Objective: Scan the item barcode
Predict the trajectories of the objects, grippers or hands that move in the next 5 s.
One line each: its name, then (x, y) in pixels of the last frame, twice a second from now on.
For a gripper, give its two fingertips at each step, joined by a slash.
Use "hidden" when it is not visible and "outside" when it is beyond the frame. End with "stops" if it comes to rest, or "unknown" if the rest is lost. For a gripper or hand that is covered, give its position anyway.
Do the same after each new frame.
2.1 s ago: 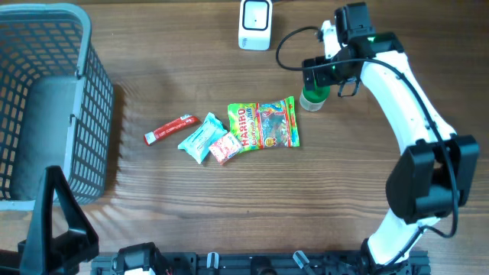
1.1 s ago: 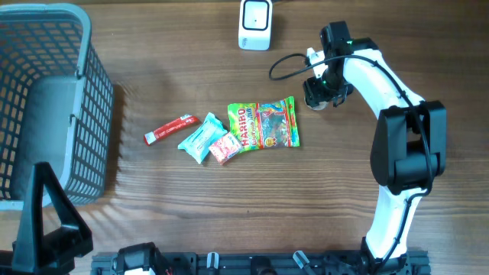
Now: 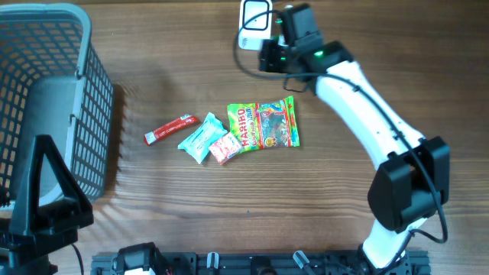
small jar with green lid: hidden hidden (253, 10) (261, 12) hidden hidden (487, 128) stops
robot's left gripper: outside/(40, 133) outside/(20, 131) outside outside (59, 98)/(111, 88) (67, 103)/(117, 92) (69, 88)/(120, 81) (126, 87)/(170, 105) (140, 109)/(178, 120) (137, 114)/(179, 122) (129, 139)/(173, 146)
robot's right gripper: (258, 51)/(282, 52) (236, 15)/(260, 14) outside/(264, 1) (247, 11)/(265, 13) (409, 28)/(428, 44) outside outside outside (444, 65)/(476, 102) (285, 117)/(322, 127) (224, 126)/(254, 124)

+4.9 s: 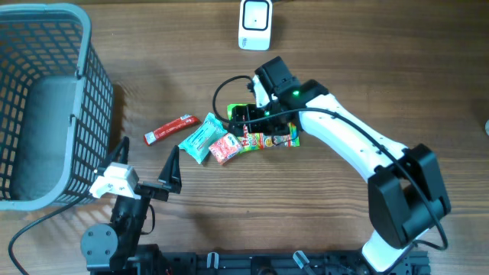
small pink-red packet: (225, 148) (220, 155) (220, 157) (243, 138) (272, 114) (284, 119) (284, 120) (284, 121) (284, 120) (280, 116) (268, 93)
green Haribo candy bag: (264, 125) (256, 129) (254, 132) (272, 129) (276, 127) stops
robot's left gripper: (130, 138)/(174, 146) (129, 145)/(171, 149) (135, 156)/(175, 157) (140, 166)/(178, 166) stops
robot's right gripper: (230, 130)/(261, 129) (223, 135)/(249, 131) (222, 154)/(226, 153) (265, 122)/(266, 122) (291, 117)/(291, 117) (292, 118)/(312, 135) (277, 102)/(310, 112) (278, 104)/(307, 90) (276, 111)/(291, 101) (281, 113)/(283, 112) (273, 105)/(274, 106)

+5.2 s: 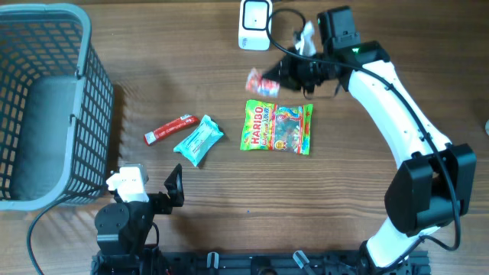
small pink-red packet: (263, 83) (261, 6) (249, 7) (243, 4) hidden hidden (461, 84) stops
green Haribo candy bag: (276, 127) (276, 127) (276, 127) (276, 127) (276, 127) (276, 127) (276, 127) (276, 127) (276, 127) (250, 129) (242, 135)
robot's right gripper: (264, 72)/(266, 73) outside (249, 18)/(251, 17) outside (452, 17)/(455, 17) (476, 83)/outside (371, 33)/(413, 30) (270, 119)/(297, 102) (274, 140)/(296, 120) (260, 135)/(260, 135) (256, 121)/(265, 124)

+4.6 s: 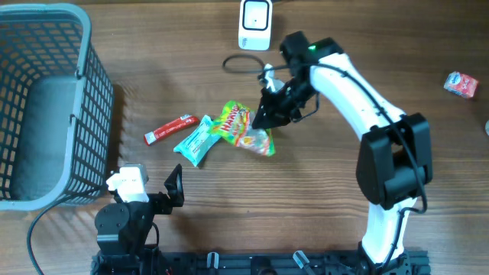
green Haribo candy bag: (244, 129) (241, 136) (239, 144) (237, 153) (235, 168) (241, 140) (242, 129) (251, 107) (268, 40) (270, 21) (367, 50)
robot's right gripper: (254, 127)/(256, 128) (250, 127)/(278, 127) (240, 142)/(265, 119) (235, 157)/(258, 137) (236, 171)/(238, 171) (239, 132)/(240, 133) (239, 133)/(240, 135) (244, 118)/(246, 119) (284, 26)/(285, 28) (273, 3)/(274, 5) (365, 34)/(367, 35)

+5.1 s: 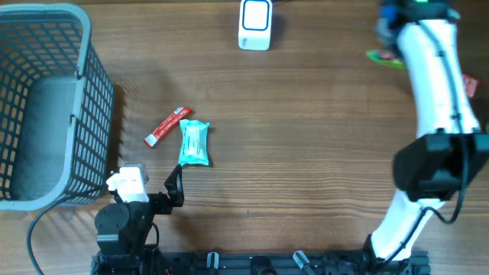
green Haribo candy bag: (391, 57) (450, 115) (456, 122) stops
light blue packet: (194, 142) (194, 142) (194, 142) (194, 142) (194, 142) (204, 141) (255, 138) (262, 134) (270, 128) (271, 129) (275, 132)
robot's right gripper: (410, 47)/(411, 49) (457, 97)/(469, 112) (320, 53)/(352, 74) (189, 125)/(213, 128) (184, 139)/(206, 140) (202, 142)/(203, 143) (259, 139)/(260, 140) (265, 125)/(266, 126) (269, 113)/(303, 125) (242, 125)/(276, 122) (271, 133)/(285, 132)

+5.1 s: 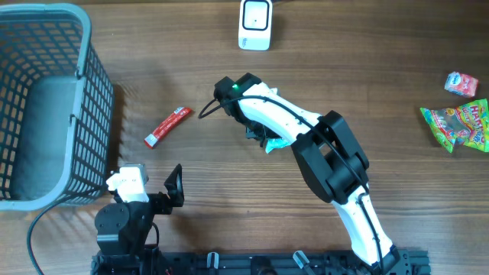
light blue packet: (277, 133) (226, 135) (192, 116) (180, 103) (213, 79) (260, 49) (254, 34) (284, 41) (350, 68) (414, 96) (423, 99)
robot's right gripper: (275, 134)/(283, 133) (220, 142)/(228, 142) (186, 126)/(188, 127) (180, 114)/(176, 109) (217, 106)/(224, 104) (254, 45)/(263, 44) (249, 25)/(257, 25) (257, 45)/(265, 46) (400, 71)/(409, 74) (367, 60)/(397, 82) (170, 96)/(171, 96)

